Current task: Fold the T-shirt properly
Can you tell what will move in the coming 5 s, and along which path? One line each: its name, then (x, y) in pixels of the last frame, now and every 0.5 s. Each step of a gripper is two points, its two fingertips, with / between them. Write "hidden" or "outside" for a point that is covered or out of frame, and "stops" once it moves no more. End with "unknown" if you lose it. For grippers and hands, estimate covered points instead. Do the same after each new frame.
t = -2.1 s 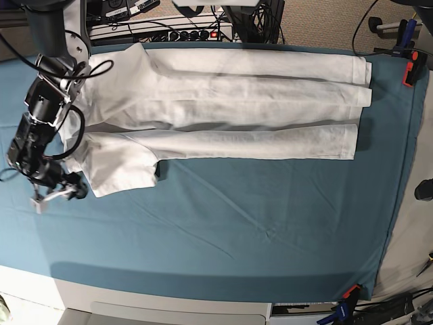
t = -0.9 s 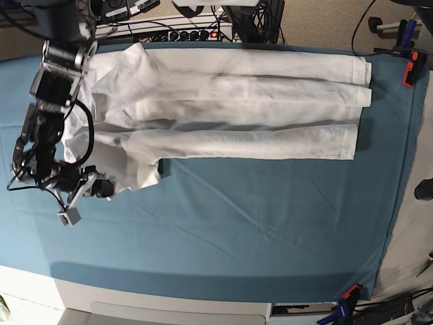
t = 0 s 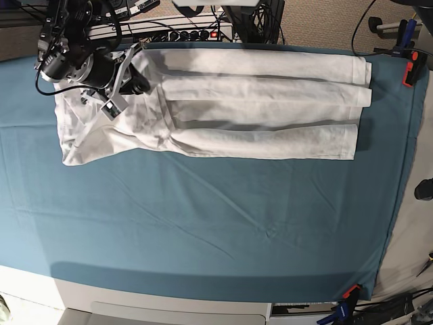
robot's right gripper: (145, 82)/(143, 83) (127, 72)/(122, 76) (123, 99)/(118, 103) (133, 115)/(132, 116) (130, 76)/(128, 76) (101, 79)/(99, 81) (120, 85)/(110, 90) (94, 135)/(94, 135) (92, 144)/(92, 144) (44, 132)/(44, 132) (87, 151)/(87, 151)

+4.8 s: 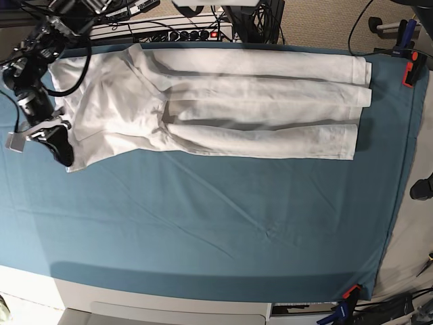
robot's left gripper: (420, 199)/(416, 200) (420, 199)/(416, 200) (420, 200)/(416, 200) (419, 197)/(412, 198) (400, 129)/(393, 130) (372, 113)/(362, 110) (360, 110)/(350, 109) (372, 124)/(360, 124) (361, 116)/(351, 116) (352, 117)/(343, 117) (347, 113)/(346, 113)
robot's right gripper: (77, 158)/(77, 158) (82, 145)/(82, 145) (83, 150)/(83, 150) (84, 171)/(84, 171) (106, 138)/(103, 141) stops

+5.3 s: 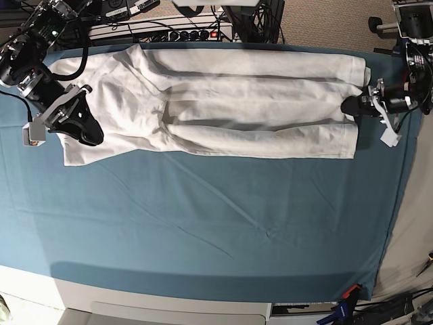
white T-shirt: (208, 104) (203, 103) (181, 103) (161, 102) (152, 104) stops
robot's left gripper: (347, 113)/(346, 113) (333, 122)/(332, 121) (250, 106)/(249, 104) (204, 107)/(204, 105) (170, 100)/(169, 98) (165, 104)/(164, 102) (164, 113)/(156, 95) (170, 111)/(162, 93) (177, 110)/(169, 92) stops
robot's right gripper: (104, 133)/(100, 135) (87, 131)/(82, 132) (40, 123)/(35, 122) (27, 106)/(23, 104) (27, 104)/(23, 102) (28, 105)/(24, 103) (29, 104)/(25, 102) (37, 133)/(23, 129) (57, 130)/(51, 124) (62, 117)/(56, 111) (90, 125)/(85, 120)

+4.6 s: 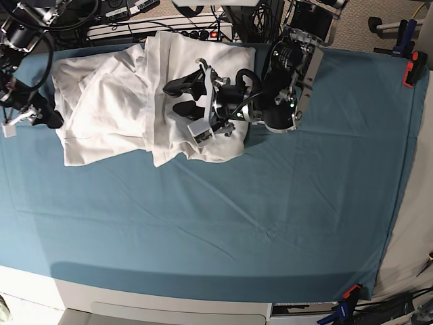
white T-shirt: (153, 101) (154, 100) (156, 100) (168, 99) (187, 99) (194, 101) (200, 103) stops
robot's left gripper: (177, 110)/(168, 93) (177, 110)/(169, 93) (181, 114)/(172, 96) (261, 145)/(249, 131) (281, 136)/(268, 123) (282, 136)/(270, 123) (282, 136)/(269, 122) (282, 136)/(270, 122) (322, 152)/(307, 140) (321, 145)/(307, 134) (310, 89)/(296, 75)
robot's right gripper: (65, 119)/(59, 113) (95, 126)/(90, 121) (96, 126)/(96, 126) (126, 106)/(125, 107) (176, 107)/(174, 108) (214, 128)/(212, 129) (231, 116)/(214, 122) (255, 109)/(241, 119) (263, 93)/(250, 112) (210, 126)/(191, 138) (83, 157)/(62, 158)

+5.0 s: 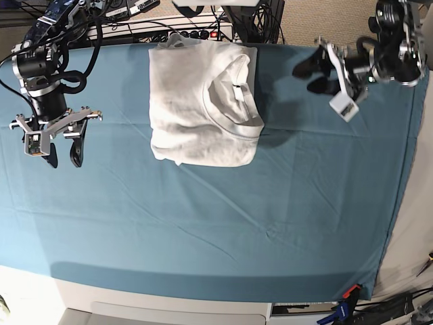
white T-shirt: (204, 103) (204, 103) (204, 103) (204, 103) (204, 103) (205, 103) (212, 100) (227, 95) (228, 93) stops
robot's left gripper: (310, 89)/(296, 75) (298, 67)/(283, 56) (267, 54)/(251, 41) (255, 65)/(239, 54) (255, 67)/(239, 56) (249, 63)/(247, 61) (259, 75)/(257, 73) (282, 95)/(279, 93) (293, 122)/(291, 121) (271, 134)/(268, 132) (266, 140)/(265, 138)
robot's right gripper: (83, 157)/(62, 158) (147, 159)/(132, 161) (161, 171)/(147, 173) (165, 169)/(151, 172) (174, 162)/(163, 165) (169, 155)/(168, 156) (168, 135)/(166, 135) (183, 108)/(182, 109) (174, 77)/(173, 77) (176, 60)/(174, 61) (177, 62)/(175, 62)

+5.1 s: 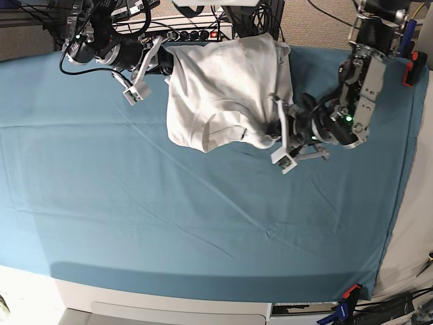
white T-shirt: (229, 91) (229, 92) (230, 91) (230, 91) (230, 91) (229, 92) (228, 96) (227, 101) (226, 106) (225, 111) (225, 112)
robot's left gripper: (274, 138)/(272, 136) (290, 134)/(289, 132) (309, 134)/(295, 119) (347, 155)/(332, 150) (325, 128)/(315, 126) (293, 121)/(284, 118) (286, 121)/(284, 121) (273, 154)/(270, 152) (281, 156)/(273, 151) (320, 165)/(310, 157) (319, 167)/(319, 167)
robot's right gripper: (177, 62)/(175, 62) (178, 62)/(177, 63) (177, 62)/(176, 63) (180, 62)/(179, 63) (181, 63)/(180, 64) (180, 63)/(179, 64) (180, 63)/(179, 64) (181, 65)/(180, 65) (185, 74)/(177, 78) (162, 99)/(153, 103) (131, 123)/(131, 123)

